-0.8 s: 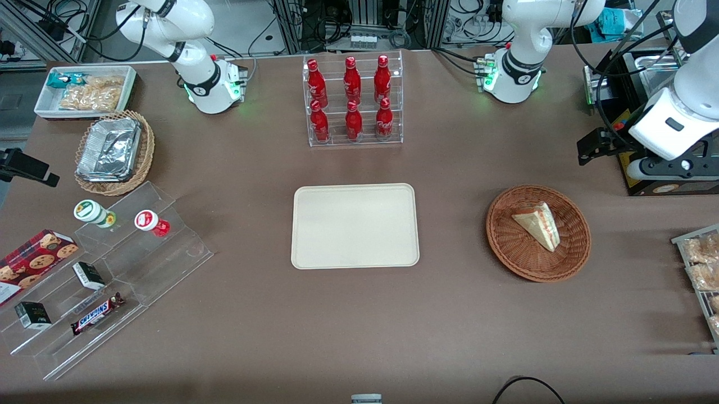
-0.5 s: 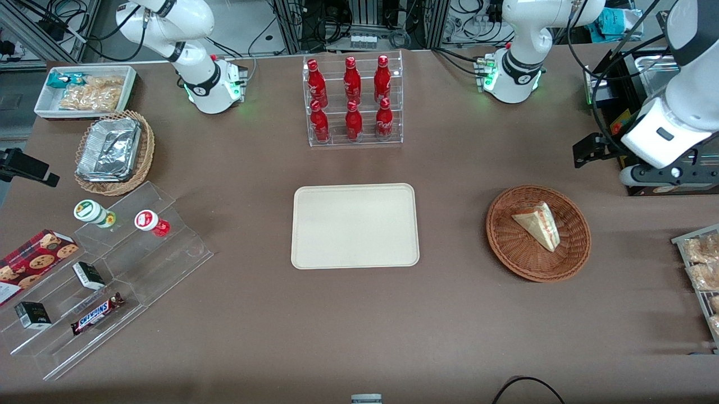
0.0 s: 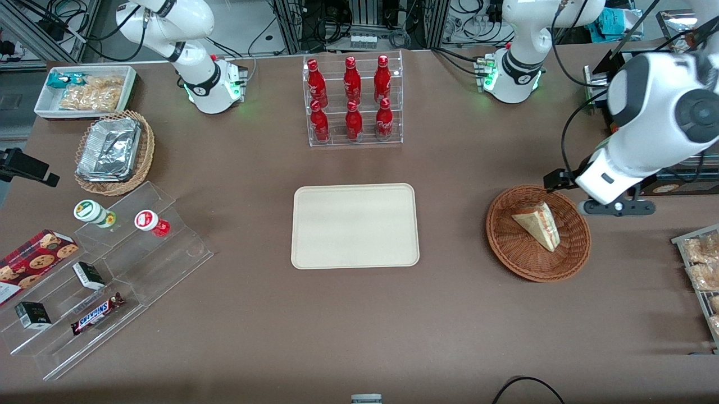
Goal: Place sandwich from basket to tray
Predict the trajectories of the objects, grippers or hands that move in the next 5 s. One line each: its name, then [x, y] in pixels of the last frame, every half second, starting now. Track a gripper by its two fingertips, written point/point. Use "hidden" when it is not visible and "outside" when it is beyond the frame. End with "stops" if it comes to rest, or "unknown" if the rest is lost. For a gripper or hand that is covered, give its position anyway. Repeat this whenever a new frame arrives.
triangular sandwich: [539, 224] [539, 224] [539, 226] [539, 227] [540, 230] [526, 226] [470, 226] [408, 227] [368, 225] [354, 225] [353, 226]
gripper: [550, 190]/[588, 190] [543, 202]/[575, 196] [541, 218]/[560, 196] [534, 226]/[547, 202] [533, 224]/[540, 212] [529, 214]/[531, 211] [467, 211]/[472, 209] [403, 211]/[408, 210] [361, 208]/[366, 207] [350, 213]/[355, 212] [338, 215]/[360, 210]

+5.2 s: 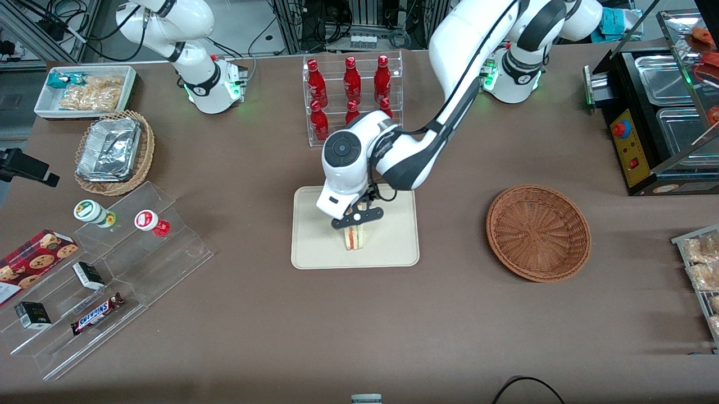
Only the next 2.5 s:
gripper: [338, 212]/[367, 204] [389, 216]/[420, 206] [457, 201]/[492, 195] [517, 172]/[555, 169] [563, 156]/[605, 157] [594, 158]/[640, 157]

